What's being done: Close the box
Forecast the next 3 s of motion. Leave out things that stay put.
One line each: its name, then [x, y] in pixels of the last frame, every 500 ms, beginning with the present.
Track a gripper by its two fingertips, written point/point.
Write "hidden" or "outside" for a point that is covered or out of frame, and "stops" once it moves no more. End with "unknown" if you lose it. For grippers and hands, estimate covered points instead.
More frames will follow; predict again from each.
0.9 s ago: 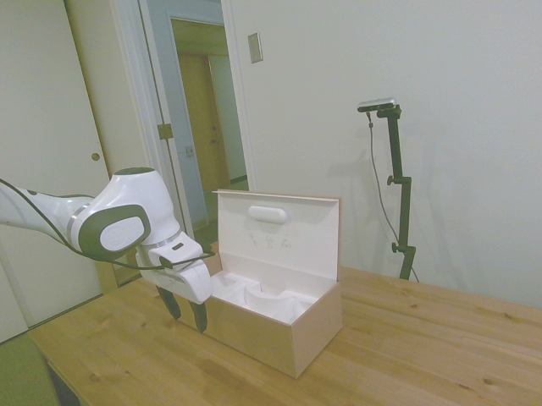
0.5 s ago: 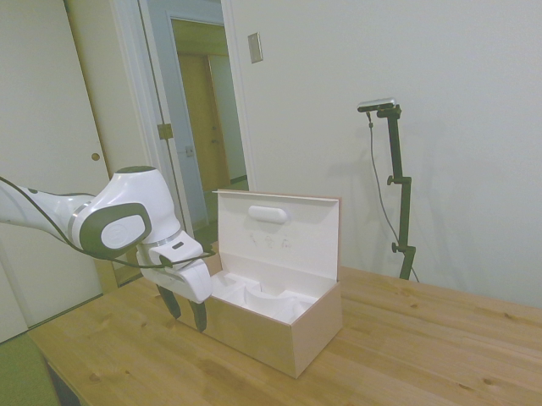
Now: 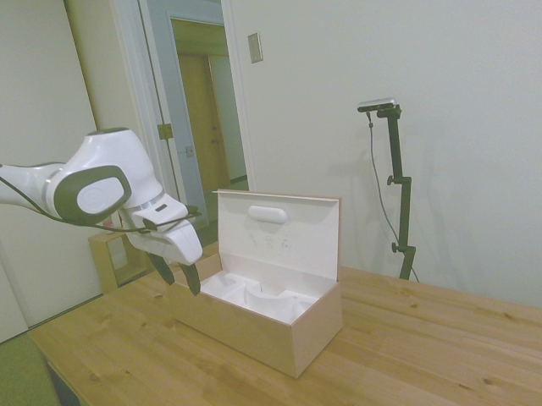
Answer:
gripper: [197, 294]/[174, 284] [181, 254]/[158, 247] [196, 202]/[171, 201] [224, 164]/[199, 164] [259, 154]/[235, 156] [284, 162]/[261, 162] [296, 190]/[273, 188]

